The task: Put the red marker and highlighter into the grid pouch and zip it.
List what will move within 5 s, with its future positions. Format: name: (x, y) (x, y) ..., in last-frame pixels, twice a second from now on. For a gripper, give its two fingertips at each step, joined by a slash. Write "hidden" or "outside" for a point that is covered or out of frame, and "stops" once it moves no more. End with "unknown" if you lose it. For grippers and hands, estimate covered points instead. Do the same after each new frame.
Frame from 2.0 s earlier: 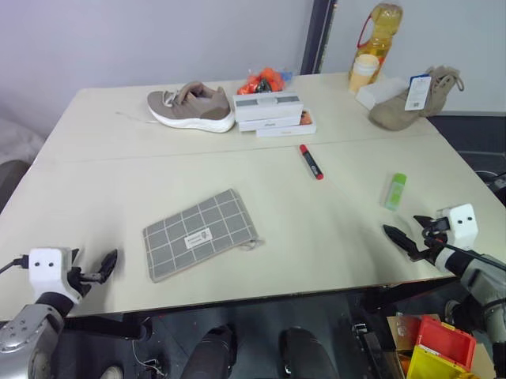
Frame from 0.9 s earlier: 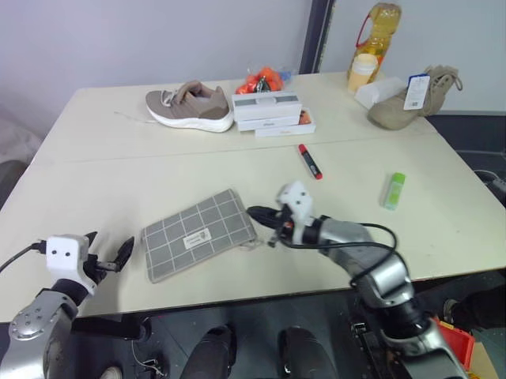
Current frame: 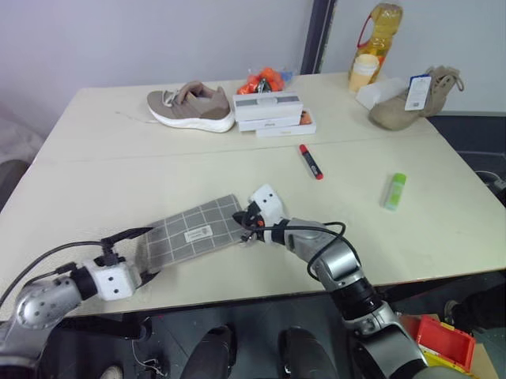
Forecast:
gray grid pouch: (197, 232) (196, 221) (213, 183) (227, 175) (231, 173) (241, 168) (235, 168) (220, 168) (223, 165) (231, 159) (235, 159)
red and black marker: (311, 162) (311, 162) (311, 162) (311, 162) (311, 162) (311, 162) (311, 162) (308, 159) (299, 150) (285, 164) (279, 171)
left gripper: (155, 227)/(161, 270) (181, 233)/(176, 250) (194, 200)/(198, 206) (206, 193)/(211, 198) (211, 192)/(216, 197) (217, 187)/(222, 193) (215, 184)/(219, 190) (205, 183)/(209, 188) (205, 181)/(209, 185) (209, 176)/(213, 181) (212, 178)/(216, 183)
right gripper: (232, 216)/(235, 213) (240, 208)/(242, 205) (266, 180)/(288, 168) (261, 175)/(281, 163) (258, 173)/(261, 169) (220, 197)/(223, 193) (247, 193)/(256, 183) (300, 169)/(316, 156) (304, 162)/(311, 155) (292, 174)/(297, 165) (287, 181)/(291, 171)

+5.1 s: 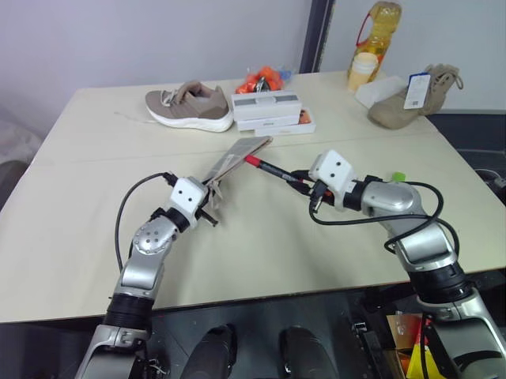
gray grid pouch: (236, 159) (240, 166) (246, 175) (251, 183) (252, 182) (250, 173) (250, 173) (250, 172) (253, 169) (260, 179) (267, 189)
red and black marker: (278, 172) (276, 178) (274, 184) (272, 191) hidden hidden hidden hidden hidden hidden hidden
green highlighter: (395, 191) hidden hidden hidden hidden (395, 191) (387, 186) (343, 168) (296, 175) (292, 181) (287, 187)
left gripper: (212, 178)/(216, 183) (215, 181)/(219, 186) (220, 185)/(223, 190) (224, 189)/(227, 194) (233, 190)/(235, 195) (232, 185)/(235, 189) (231, 185)/(235, 189) (229, 184)/(233, 189) (229, 182)/(232, 187) (237, 190)/(240, 194) (246, 197)/(248, 202)
right gripper: (286, 182)/(290, 172) (284, 185)/(288, 176) (282, 190)/(285, 181) (280, 195)/(281, 186) (297, 183)/(312, 173) (346, 165)/(379, 152) (369, 190)/(392, 179) (343, 180)/(352, 172) (299, 189)/(307, 174) (294, 201)/(299, 175) (288, 212)/(292, 176)

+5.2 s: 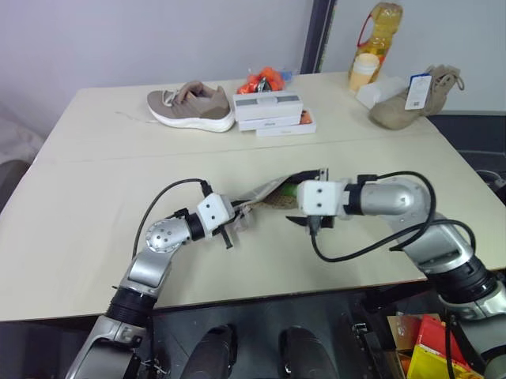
gray grid pouch: (270, 193) (268, 161) (267, 143) (268, 143) (272, 145) (277, 151) (277, 158) (277, 154) (276, 143) (275, 139) (271, 148)
green highlighter: (285, 189) (280, 153) (270, 135) (266, 141) (272, 146) (280, 151) (289, 155) (296, 144) hidden hidden hidden
left gripper: (250, 200)/(251, 205) (248, 171)/(252, 174) (250, 153)/(256, 156) (250, 153)/(256, 156) (252, 157)/(258, 160) (255, 163)/(260, 167) (253, 169)/(258, 172) (255, 165)/(260, 168) (256, 154)/(262, 157) (255, 151)/(261, 153) (251, 160)/(256, 163)
right gripper: (285, 217)/(289, 177) (277, 195)/(291, 159) (263, 185)/(284, 157) (257, 182)/(279, 156) (261, 166)/(271, 153) (268, 156)/(271, 152) (284, 154)/(287, 151) (266, 173)/(272, 165) (246, 185)/(262, 169) (253, 173)/(261, 165) (287, 153)/(290, 149)

